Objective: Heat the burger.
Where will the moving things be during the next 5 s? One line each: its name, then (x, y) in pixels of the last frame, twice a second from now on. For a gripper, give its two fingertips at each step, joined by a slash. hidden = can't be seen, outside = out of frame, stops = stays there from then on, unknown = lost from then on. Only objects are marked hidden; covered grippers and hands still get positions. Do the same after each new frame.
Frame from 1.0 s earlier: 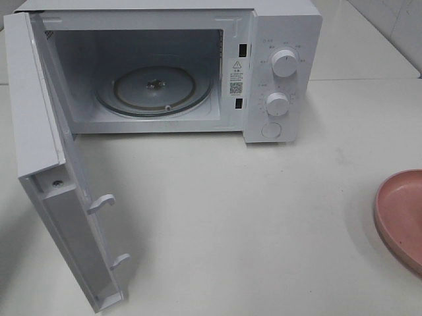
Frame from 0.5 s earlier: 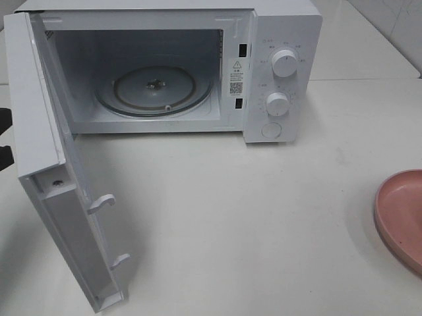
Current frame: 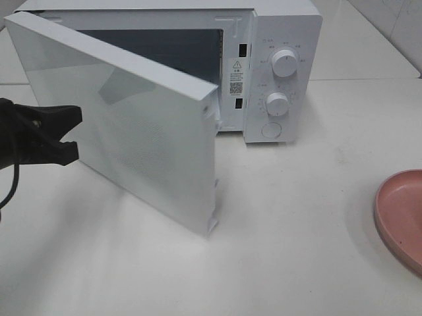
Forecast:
white microwave door: (120, 117) (136, 84) (135, 87) (136, 82) (136, 80) stops
black robot gripper: (78, 152)/(81, 114) (148, 130)/(143, 98) (200, 105)/(187, 82) (228, 90)/(212, 69) (244, 98)/(230, 77) (241, 114)/(235, 91) (239, 130)/(240, 106) (213, 149)/(198, 126) (153, 174)/(87, 155) (49, 172)/(13, 159) outside

